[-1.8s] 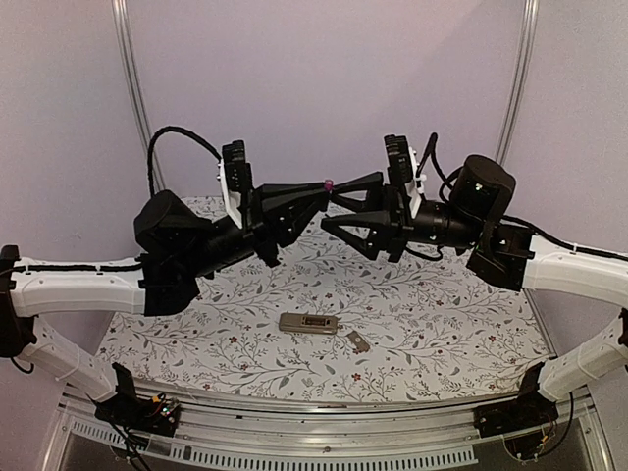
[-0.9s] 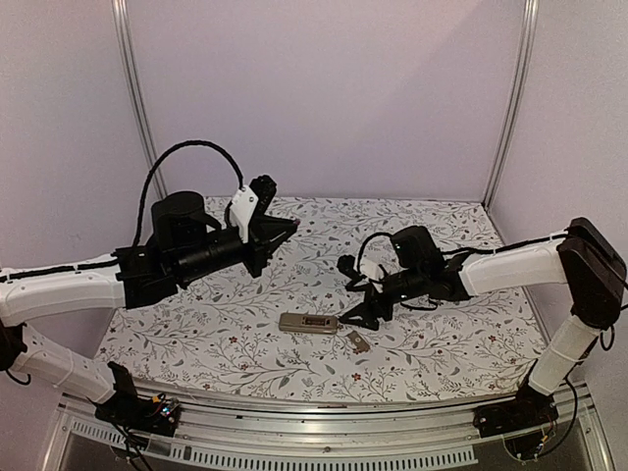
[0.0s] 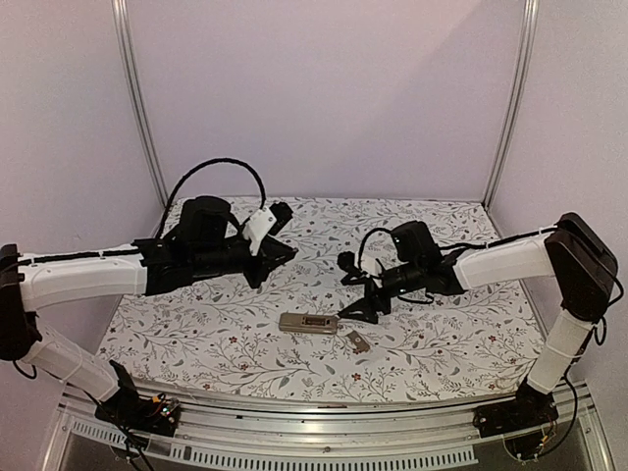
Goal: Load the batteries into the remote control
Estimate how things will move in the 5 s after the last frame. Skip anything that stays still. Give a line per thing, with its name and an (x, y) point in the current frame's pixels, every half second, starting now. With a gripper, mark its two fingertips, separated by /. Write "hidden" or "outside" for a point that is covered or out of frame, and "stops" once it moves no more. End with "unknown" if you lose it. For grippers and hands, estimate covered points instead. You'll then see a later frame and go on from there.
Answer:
purple battery: (293, 249) hidden (321, 276) (326, 260) (331, 241) (330, 226) (328, 220) (327, 222) hidden hidden (329, 222)
robot's left gripper: (291, 252)/(292, 254) (308, 295)/(309, 297) (317, 276)/(318, 279) (323, 260)/(323, 263) (329, 241)/(330, 244) (331, 222)/(333, 225) (331, 222)/(332, 225) (330, 222)/(331, 225) (325, 213)/(337, 237) (319, 216)/(330, 237) (319, 217)/(327, 230)
robot's right gripper: (340, 314)/(343, 283) (351, 305)/(352, 282) (353, 288)/(351, 263) (339, 275)/(337, 248) (339, 236)/(340, 211) (337, 212)/(342, 205) (330, 224)/(334, 220) (333, 221)/(333, 221) (332, 222)/(333, 222) (337, 227)/(337, 226) (341, 214)/(342, 213)

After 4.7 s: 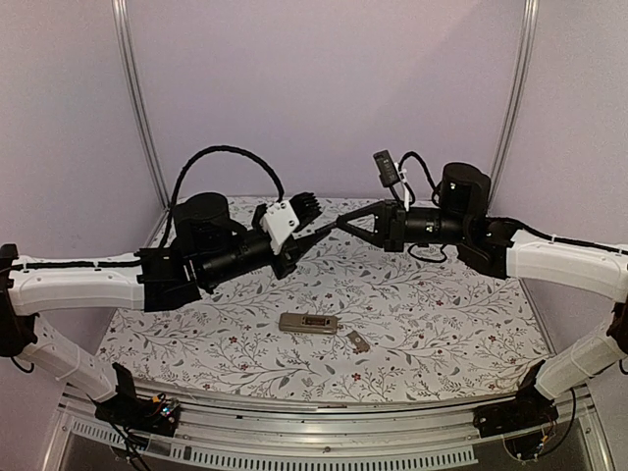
purple battery: (327, 228) (331, 218) (336, 199) (342, 188) (344, 187) (345, 187) (346, 187) (296, 208) (266, 232) (273, 263) (292, 298)
robot's left gripper: (319, 215)/(329, 232) (314, 214)/(324, 232) (305, 190)/(321, 227) (326, 182)/(335, 203) (331, 188)/(337, 202) (332, 188)/(338, 202) (334, 192)/(335, 196) (291, 209)/(292, 211) (254, 234)/(255, 235) (266, 268)/(267, 269) (286, 298)/(287, 299)
robot's right gripper: (338, 223)/(338, 222) (342, 213)/(342, 212) (350, 191)/(350, 190) (357, 183)/(356, 182) (359, 182)/(358, 181) (358, 183)/(358, 182) (359, 185)/(356, 182) (348, 251)/(354, 224) (322, 325)/(327, 295) (328, 332)/(330, 313) (329, 331)/(328, 313)

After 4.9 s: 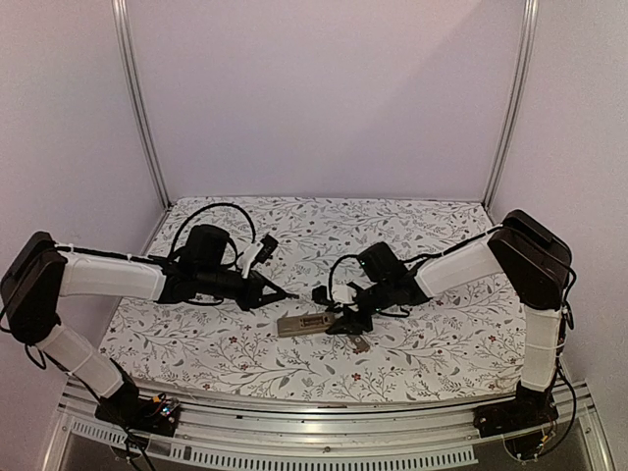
purple battery: (289, 295) (313, 317) (315, 318) (318, 319) (319, 319) (318, 318) (320, 317) (322, 316) (323, 313) stops
gray remote control: (306, 324) (307, 323) (308, 323) (310, 323) (311, 322) (312, 321) (313, 320) (314, 319) (315, 318) stops
robot's left gripper: (284, 295)/(285, 296) (301, 315)/(302, 316) (304, 313)/(305, 314) (310, 317)/(311, 318) (311, 316)/(312, 317) (307, 317)/(308, 318) (312, 316)/(313, 317) (314, 313)/(314, 314) (315, 311)/(316, 312) stops
robot's right gripper: (329, 331)/(328, 314) (329, 331)/(330, 313) (330, 332)/(331, 316) (330, 332)/(332, 316) (330, 332)/(333, 315) (331, 331)/(333, 315) (332, 330)/(334, 314) (333, 329)/(336, 313) (331, 326)/(332, 305) (324, 309)/(323, 295) (334, 300)/(333, 288)

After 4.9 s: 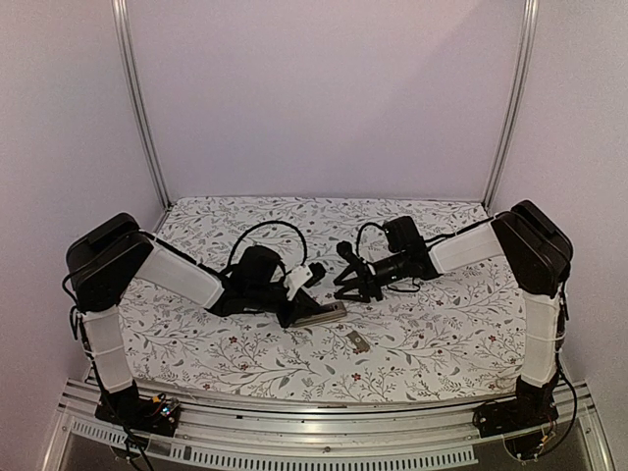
robot's left gripper: (316, 307)/(316, 308) (316, 307)/(317, 309) (317, 308)/(317, 309) (316, 308)/(316, 310) (314, 308)/(314, 310) (314, 307)/(314, 309) (314, 307)/(315, 309) (311, 299)/(316, 310) (306, 306)/(312, 321) (297, 310)/(305, 329) (290, 316)/(298, 335)
robot's right gripper: (335, 297)/(334, 285) (329, 309)/(327, 298) (329, 312)/(327, 301) (324, 314)/(322, 304) (320, 315)/(318, 306) (325, 313)/(322, 305) (323, 311)/(321, 305) (323, 312)/(322, 305) (323, 311)/(322, 305) (323, 312)/(321, 303) (319, 285)/(326, 279)

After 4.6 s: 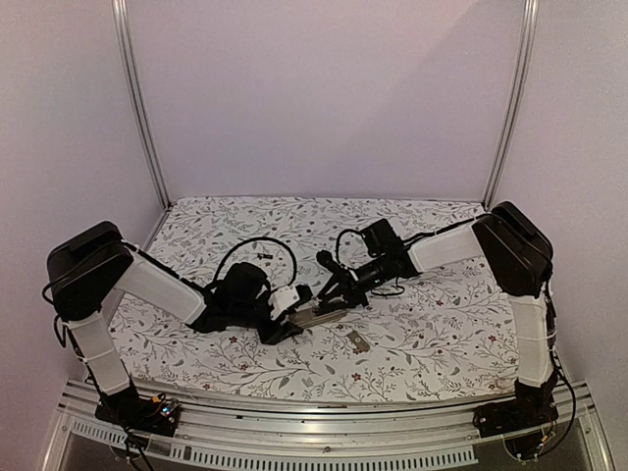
robot's left gripper: (294, 313)/(302, 332) (292, 316)/(299, 335) (302, 328)/(307, 347) (300, 326)/(305, 344) (292, 301)/(298, 310) (301, 312)/(307, 322) (302, 313)/(308, 323) (299, 309)/(305, 319) (296, 306)/(303, 317) stops
robot's right gripper: (320, 306)/(319, 299) (320, 271)/(331, 267) (336, 281)/(349, 281) (323, 293)/(328, 288) (334, 291)/(335, 291) (337, 300)/(337, 300) (334, 292)/(335, 291) (322, 299)/(324, 291) (320, 307)/(318, 296) (322, 314)/(321, 308) (321, 312)/(320, 308)

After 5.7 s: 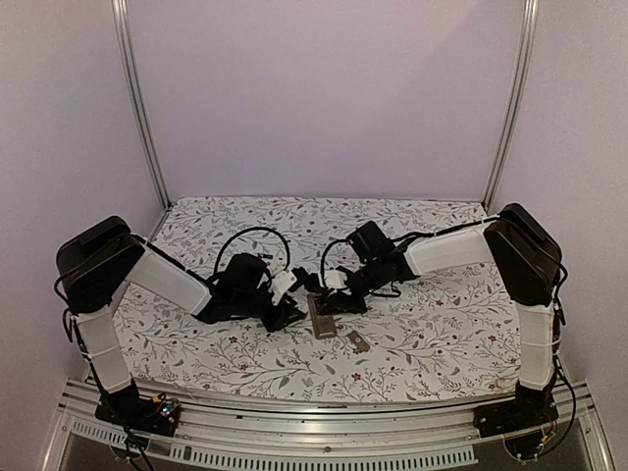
robot's left gripper: (295, 304)/(302, 315) (295, 305)/(303, 316) (295, 304)/(302, 315) (294, 304)/(302, 315) (294, 303)/(301, 314) (293, 303)/(301, 314) (294, 304)/(301, 314) (291, 301)/(299, 311) (266, 263)/(280, 274) (242, 247)/(261, 256) (242, 249)/(261, 257)
robot's right gripper: (322, 313)/(320, 304) (317, 308)/(315, 300) (317, 312)/(315, 302) (319, 317)/(317, 305) (318, 313)/(317, 305) (325, 309)/(324, 302) (318, 312)/(317, 303) (319, 297)/(325, 295) (306, 301)/(324, 298) (302, 303)/(323, 299) (304, 310)/(324, 305)

